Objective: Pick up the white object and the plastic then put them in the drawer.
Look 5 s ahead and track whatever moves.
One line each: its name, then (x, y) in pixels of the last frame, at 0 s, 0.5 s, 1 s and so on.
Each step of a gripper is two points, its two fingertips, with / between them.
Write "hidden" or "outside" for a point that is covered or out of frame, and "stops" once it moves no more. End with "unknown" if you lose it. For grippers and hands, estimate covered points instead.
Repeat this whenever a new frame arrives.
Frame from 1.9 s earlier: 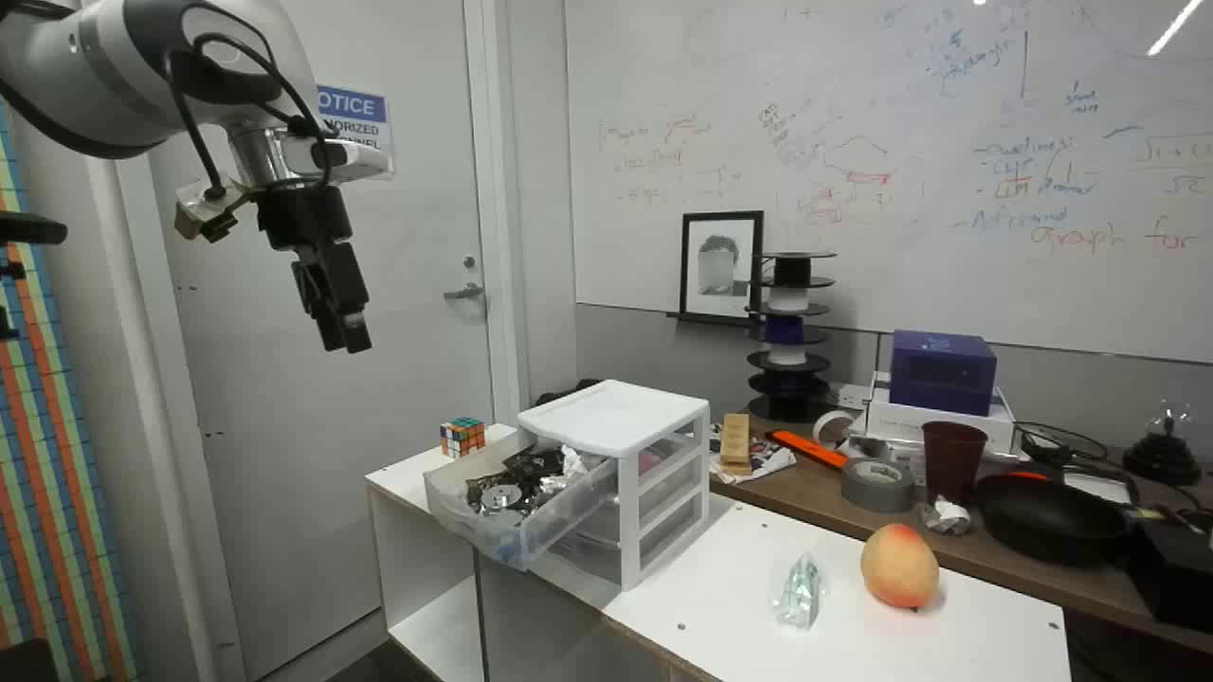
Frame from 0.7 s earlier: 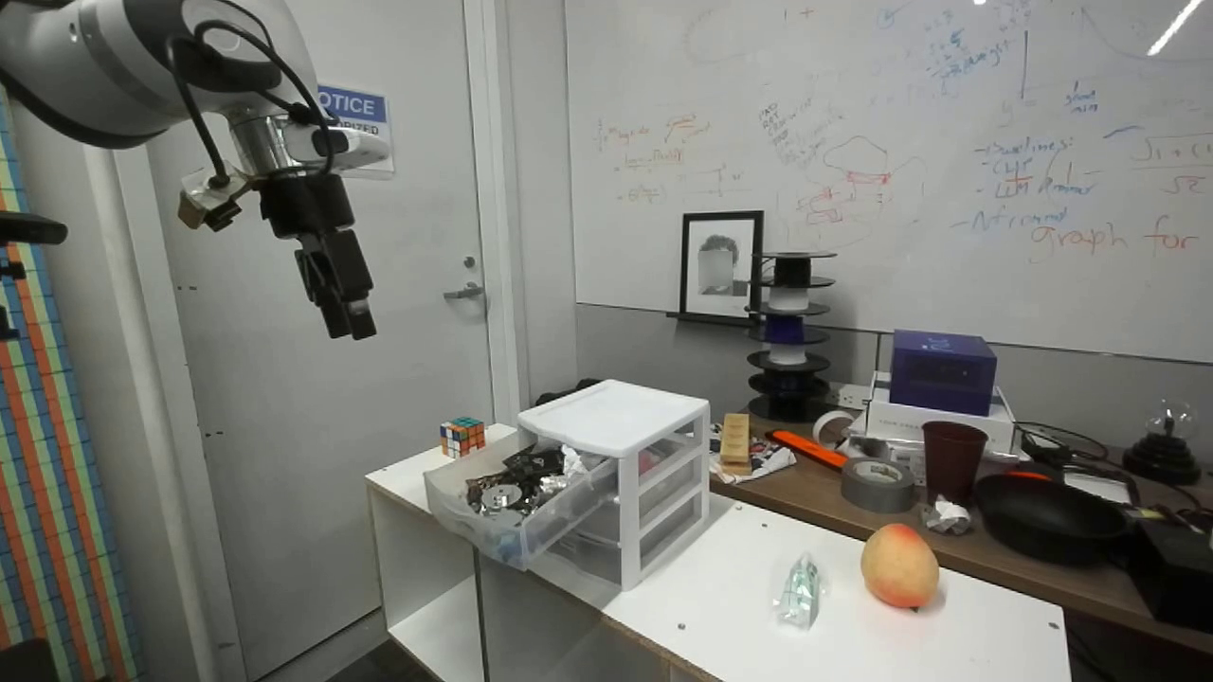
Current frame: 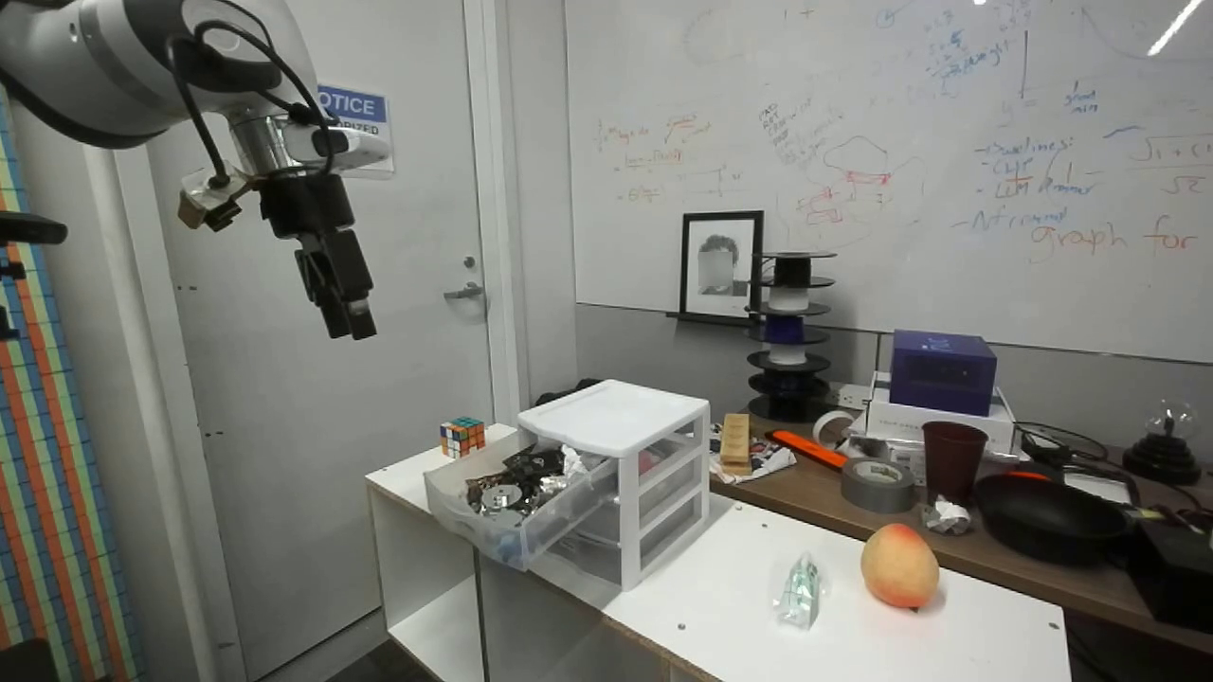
gripper: (368, 336)/(344, 336) (395, 347)/(370, 348) (468, 374)/(438, 374) (489, 372)/(458, 373) (500, 384)/(474, 381) (492, 422)/(476, 407) (494, 437)/(481, 418) (497, 457)/(485, 437) (506, 464)/(494, 445) (516, 464)/(501, 445) (512, 469)/(500, 456)

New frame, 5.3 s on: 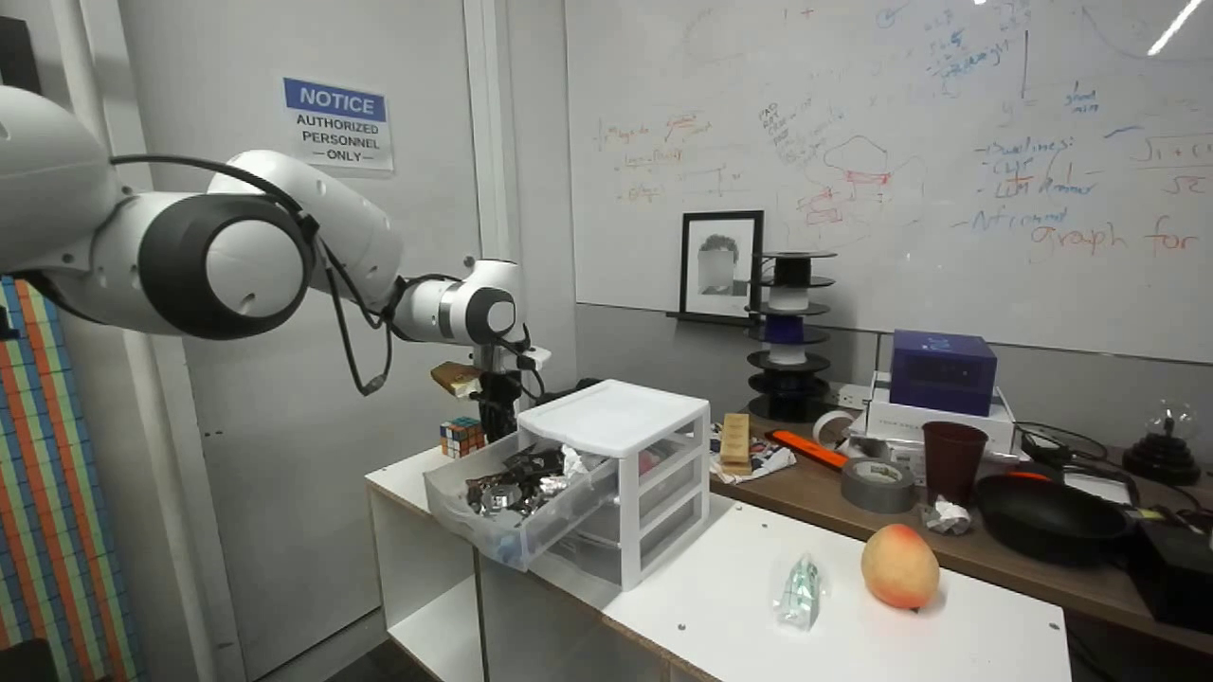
flat white rectangular object: hidden hidden hidden (485, 356) (479, 356) (471, 388) (485, 431) (502, 474) (513, 488) (510, 425) (517, 440)
gripper: (506, 469)/(498, 462) (510, 459)/(501, 452) (505, 392)/(495, 389) (485, 358)/(475, 357) (479, 364)/(473, 364) (465, 396)/(464, 396) (444, 466)/(450, 460) (447, 566)/(466, 541) (479, 529)/(498, 501) (495, 450)/(505, 430) (524, 452)/(528, 434)

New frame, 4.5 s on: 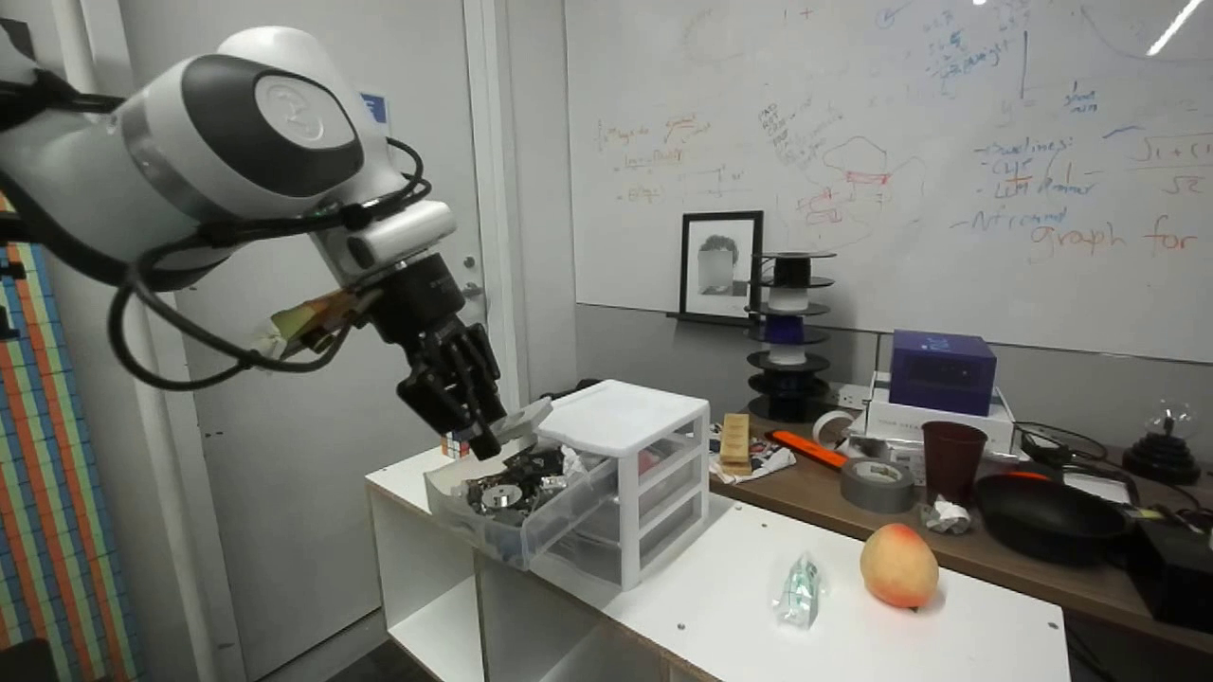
flat white rectangular object: (510, 424) (517, 439) (522, 460) (524, 477) stops
gripper: (490, 455)/(500, 434) (526, 449)/(530, 431) (503, 479)/(505, 460) (510, 473)/(510, 444) (451, 409)/(444, 399) (421, 374)/(404, 369) (433, 377)/(412, 373) (536, 403)/(494, 382) (570, 481)/(512, 433) (693, 529)/(619, 473) (798, 549)/(716, 501)

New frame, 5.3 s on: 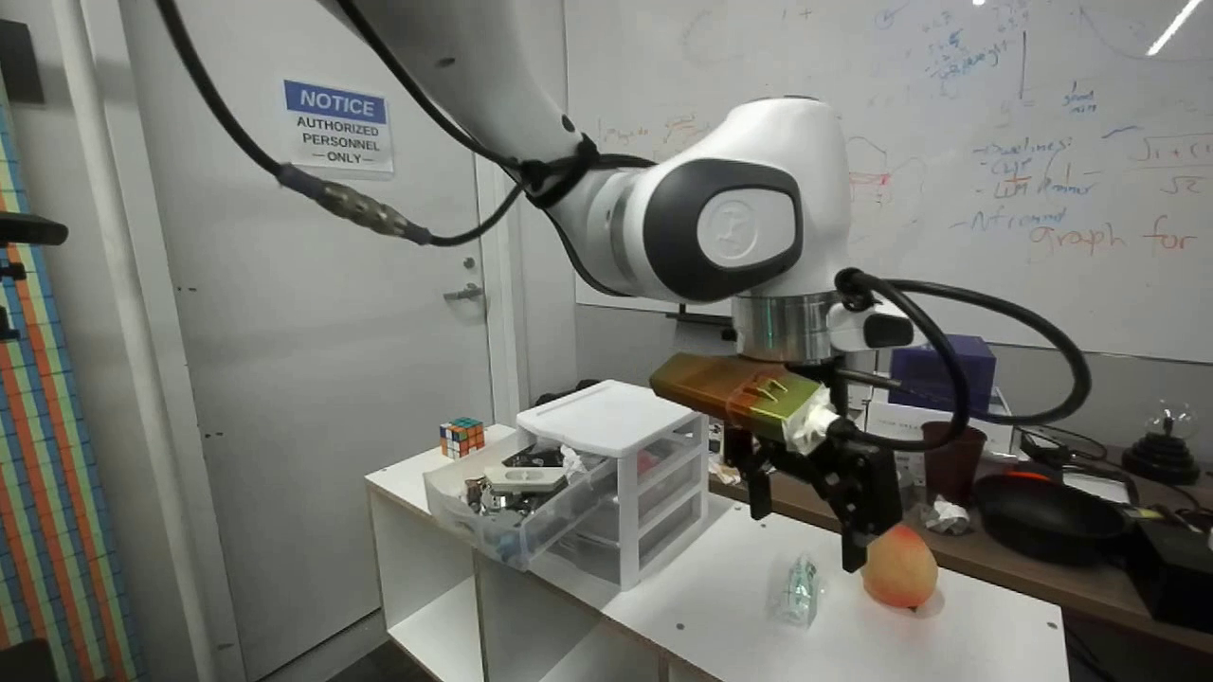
clear plastic bag with green contents: (800, 591) (800, 591) (800, 591) (800, 591) (787, 588) (744, 546) (690, 489) (604, 425) (519, 422) (502, 439) (527, 457)
gripper: (852, 570)/(764, 524) (899, 590)/(812, 548) (865, 588)/(789, 548) (838, 622)/(770, 580) (814, 602)/(786, 585) (767, 592)/(760, 587) (720, 516)/(715, 513) (620, 435)/(616, 434) (527, 420)/(523, 421) (515, 450)/(511, 449) (541, 460)/(538, 459)

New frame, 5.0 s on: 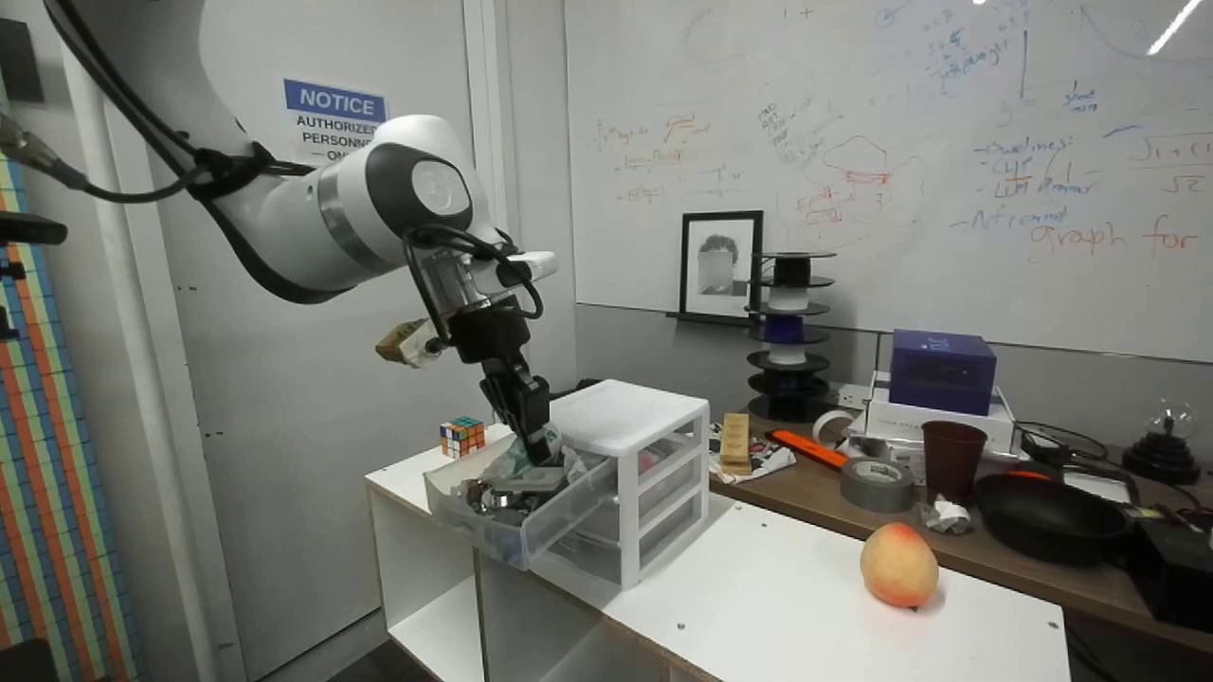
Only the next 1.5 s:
clear plastic bag with green contents: (527, 457) (536, 467) (538, 479) (538, 479)
gripper: (541, 460)/(538, 459) (548, 469)/(543, 467) (553, 471)/(527, 463) (536, 384)/(500, 384)

